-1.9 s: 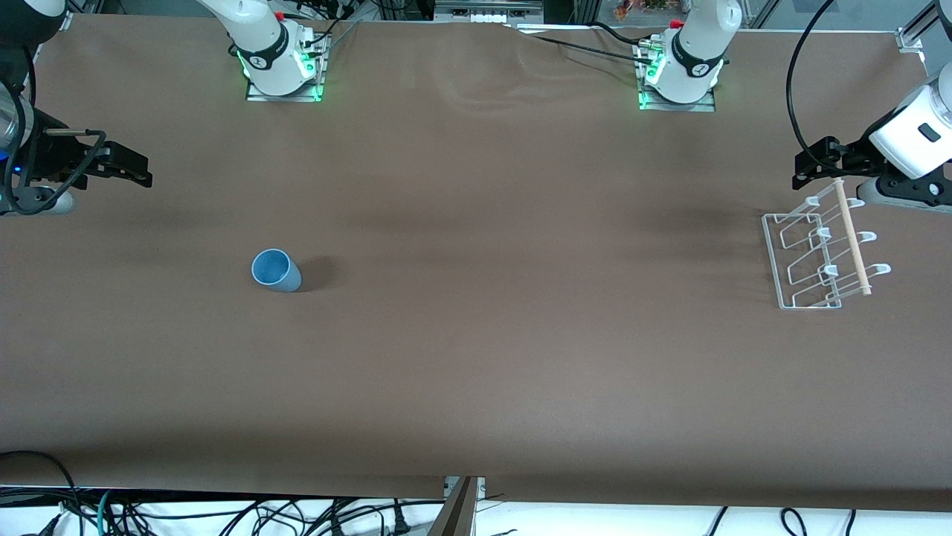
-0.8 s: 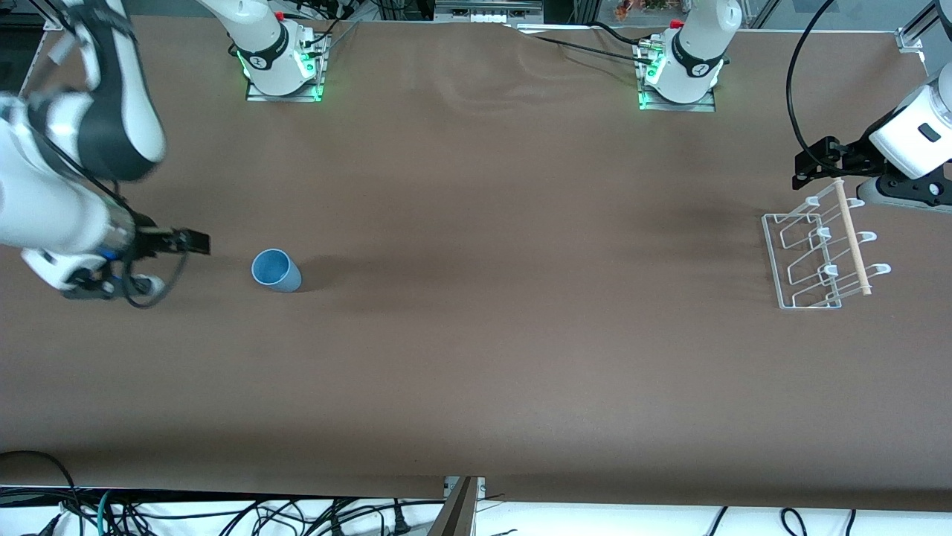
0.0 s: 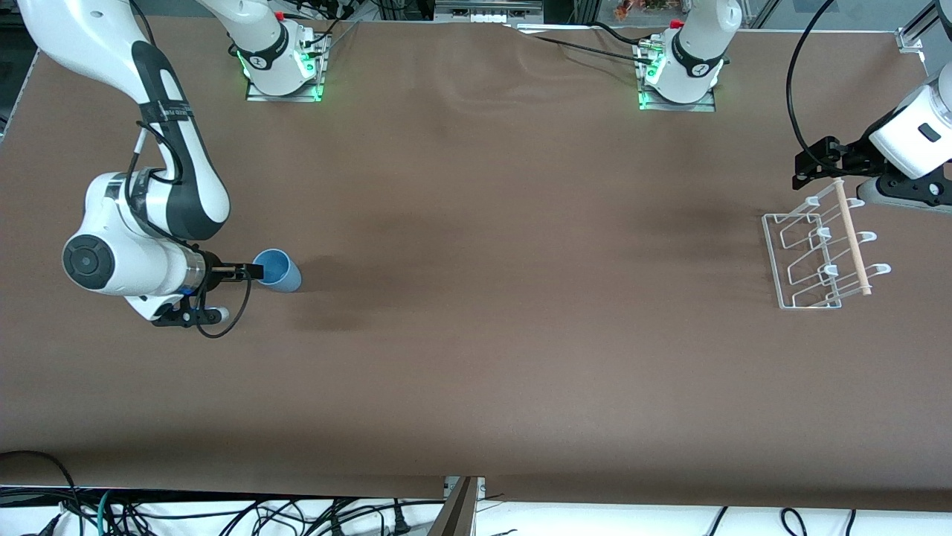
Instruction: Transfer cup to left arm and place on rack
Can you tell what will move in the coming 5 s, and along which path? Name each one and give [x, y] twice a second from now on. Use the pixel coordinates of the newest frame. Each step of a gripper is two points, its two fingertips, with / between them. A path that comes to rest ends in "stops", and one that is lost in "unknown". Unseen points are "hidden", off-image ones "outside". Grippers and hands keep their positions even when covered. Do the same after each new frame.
blue plastic cup: [277, 271] [277, 271] [277, 271] [297, 263] [367, 247] [461, 251] [532, 271] [559, 279] [562, 282] stops
robot's left gripper: [795, 184]/[854, 193] [795, 184]/[854, 193] [795, 184]/[854, 193] [795, 184]/[854, 193] [761, 184]/[819, 198] [664, 175]/[710, 200] [598, 183]/[630, 228] [597, 210]/[618, 264] [580, 246]/[603, 300] [562, 262]/[578, 312] [562, 269]/[575, 314]
robot's right gripper: [218, 276]/[258, 274] [232, 270]/[262, 269] [254, 269]/[256, 269] [274, 260]/[276, 260] [340, 240]/[342, 240] [443, 235]/[444, 237] [525, 250]/[525, 253] [545, 256]/[545, 258] [549, 258]/[549, 260] stops

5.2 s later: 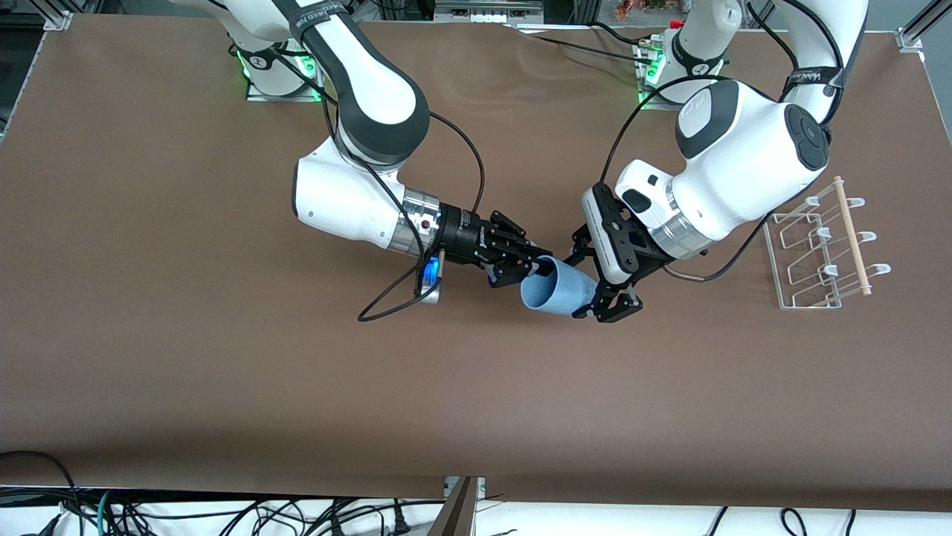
blue plastic cup: [559, 289] [580, 276] [665, 252] [744, 225] hidden hidden [865, 237] [868, 247] [850, 259] [822, 272] hidden
robot's left gripper: [563, 270]/[576, 314] [583, 257]/[594, 301] [677, 233]/[689, 277] [789, 187]/[805, 230] [856, 187]/[882, 226] [834, 206]/[867, 237] [840, 227]/[875, 255] [850, 234]/[882, 263] [846, 237]/[875, 266] [832, 240]/[864, 273] [827, 231]/[870, 263]
robot's right gripper: [550, 260]/[552, 269] [519, 256]/[523, 298] [425, 260]/[435, 306] [312, 227]/[336, 257] [205, 198]/[242, 215] [139, 205]/[189, 218] [115, 214]/[170, 221] [114, 213]/[170, 219] [107, 211]/[165, 218] [97, 200]/[157, 207] [104, 195]/[162, 202]

